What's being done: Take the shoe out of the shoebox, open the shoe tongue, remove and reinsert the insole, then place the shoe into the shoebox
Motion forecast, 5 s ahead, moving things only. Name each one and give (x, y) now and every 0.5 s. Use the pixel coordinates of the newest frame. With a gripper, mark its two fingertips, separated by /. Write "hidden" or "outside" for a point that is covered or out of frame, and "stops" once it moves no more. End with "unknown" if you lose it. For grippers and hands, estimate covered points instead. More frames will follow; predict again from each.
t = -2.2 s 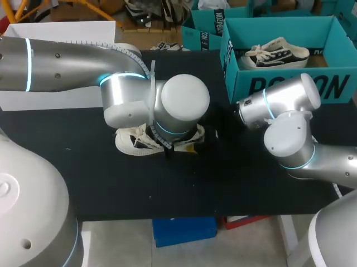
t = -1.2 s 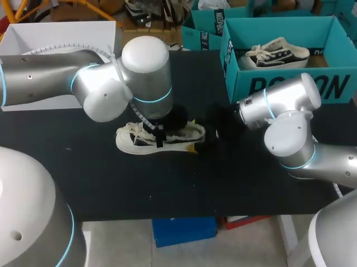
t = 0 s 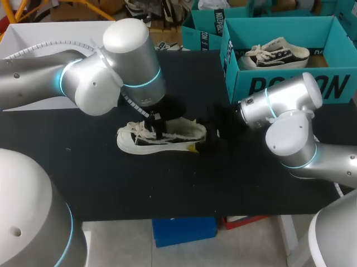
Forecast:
blue and white insole: hidden hidden (163, 137) (164, 135) (164, 135) (167, 134) (168, 133) (171, 130) (178, 119) (184, 106) (191, 93)
robot's left gripper: (167, 138)/(167, 139) (165, 138)/(165, 138) (165, 136)/(165, 136) (164, 134)/(164, 135) (175, 129)/(175, 135) (190, 129)/(190, 133) (191, 130)/(191, 131) (190, 128)/(189, 129) (194, 105)/(193, 106) (198, 76)/(197, 77) (194, 75)/(193, 76)

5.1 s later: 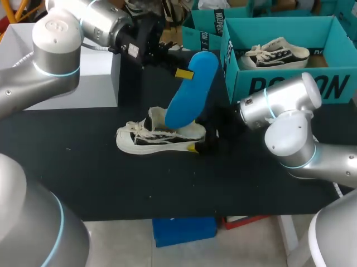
blue and white insole: (192, 91) (188, 84) (184, 77) (183, 72) (184, 71) (186, 70) (185, 68) stops
robot's left gripper: (193, 75)/(193, 75) (194, 65)/(193, 66) (180, 52)/(180, 52) (174, 49)/(173, 49) (176, 51)/(176, 51) (177, 47)/(177, 47) (175, 45)/(174, 46) stops
robot's right gripper: (186, 148)/(187, 131) (186, 148)/(187, 131) (186, 148)/(187, 131) (186, 148)/(187, 131) (186, 148)/(187, 131) (186, 148)/(187, 131) (186, 148)/(187, 131) (187, 149)/(188, 130) (193, 147)/(193, 127) (198, 136)/(197, 117) (194, 131)/(193, 111)

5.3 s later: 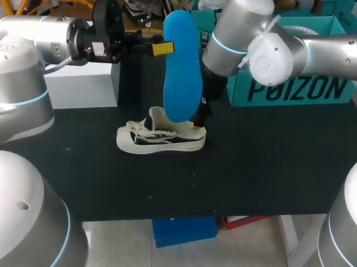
robot's right gripper: (191, 129)/(190, 109) (188, 128)/(187, 108) (186, 128)/(185, 108) (186, 130)/(185, 110) (192, 135)/(191, 114) (196, 140)/(196, 118) (197, 145)/(198, 123) (197, 148)/(197, 126) (197, 150)/(198, 128) (203, 139)/(202, 118) (199, 123)/(196, 105)

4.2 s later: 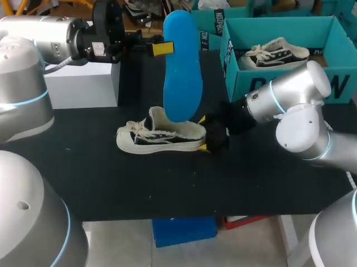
black and white canvas shoe: (161, 136) (161, 136) (161, 136) (161, 136) (161, 136) (161, 135) (161, 134) (163, 131) (174, 115) (179, 103) (182, 100)
robot's right gripper: (199, 148)/(199, 127) (203, 132)/(201, 112) (194, 121)/(191, 104) (179, 123)/(178, 107) (170, 128)/(169, 112) (170, 126)/(169, 121) (169, 124)/(169, 123) (170, 120)/(170, 120) (183, 105)/(183, 105) (185, 91)/(185, 91) (189, 95)/(190, 94)

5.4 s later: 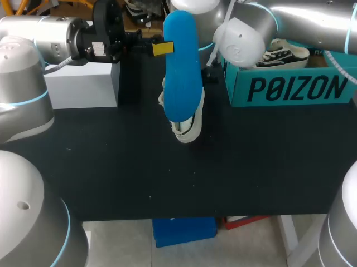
black and white canvas shoe: (184, 106) (185, 110) (186, 115) (188, 119) stops
blue and white insole: (183, 68) (183, 68) (183, 68) (183, 68) (183, 68) (183, 68) (183, 68) (182, 69) (180, 72) (179, 75) (179, 75)
robot's left gripper: (173, 45)/(173, 46) (173, 45)/(173, 46) (173, 45)/(173, 46) (173, 45)/(173, 46) (173, 45)/(173, 46) (173, 45)/(173, 46) (173, 45)/(173, 46) (173, 45)/(173, 46) (178, 47)/(177, 47) (176, 65)/(176, 66) (175, 78)/(175, 79)
robot's right gripper: (191, 102)/(191, 102) (191, 107)/(192, 107) (194, 114)/(194, 114) (194, 118)/(199, 118) (195, 107)/(220, 111) (202, 104)/(227, 114) (207, 94)/(227, 108) (210, 95)/(227, 110) (213, 84)/(225, 100) (215, 75)/(219, 93) (216, 76)/(215, 94)

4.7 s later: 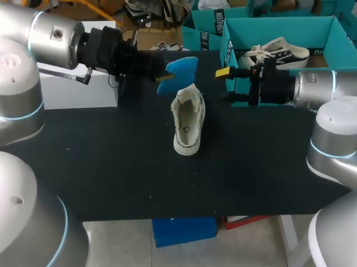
blue and white insole: (178, 76) (180, 75) (180, 75) (178, 97) (175, 119) (175, 127) (181, 117) (185, 114) stops
robot's left gripper: (175, 72)/(175, 73) (176, 78)/(176, 80) (179, 85)/(178, 87) (170, 133)/(170, 134) (166, 161)/(166, 162) (175, 146)/(175, 146) (180, 132)/(180, 133) (184, 132)/(184, 132) stops
robot's right gripper: (216, 75)/(216, 93) (216, 76)/(215, 94) (216, 76)/(215, 94) (216, 75)/(216, 94) (217, 75)/(216, 93) (216, 75)/(216, 93) (216, 75)/(215, 93) (216, 75)/(215, 93) (213, 81)/(214, 99) (203, 85)/(206, 103) (189, 93)/(193, 111)

